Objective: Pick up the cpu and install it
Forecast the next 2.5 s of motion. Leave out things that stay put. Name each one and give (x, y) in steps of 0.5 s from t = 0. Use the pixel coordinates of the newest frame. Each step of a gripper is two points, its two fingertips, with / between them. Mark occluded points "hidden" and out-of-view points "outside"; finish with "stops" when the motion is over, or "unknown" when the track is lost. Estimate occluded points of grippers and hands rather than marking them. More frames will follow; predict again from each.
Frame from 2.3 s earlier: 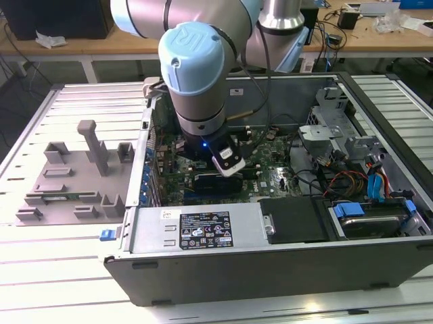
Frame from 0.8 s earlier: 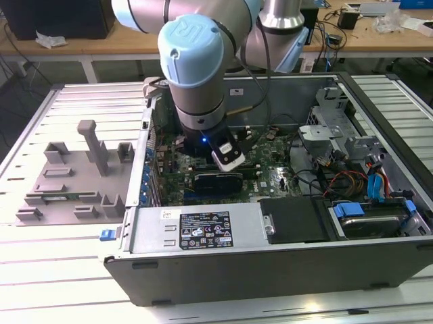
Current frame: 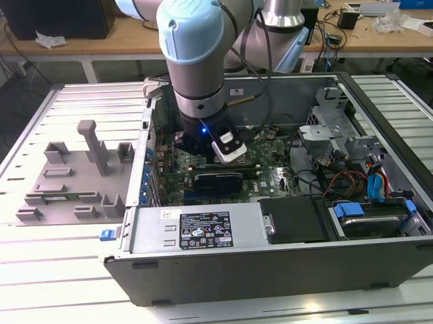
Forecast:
gripper: (212, 163)/(212, 163) (219, 167)/(219, 167) (227, 168)/(227, 168) (231, 162)/(231, 162) (230, 154)/(229, 154) (229, 151)/(229, 151)

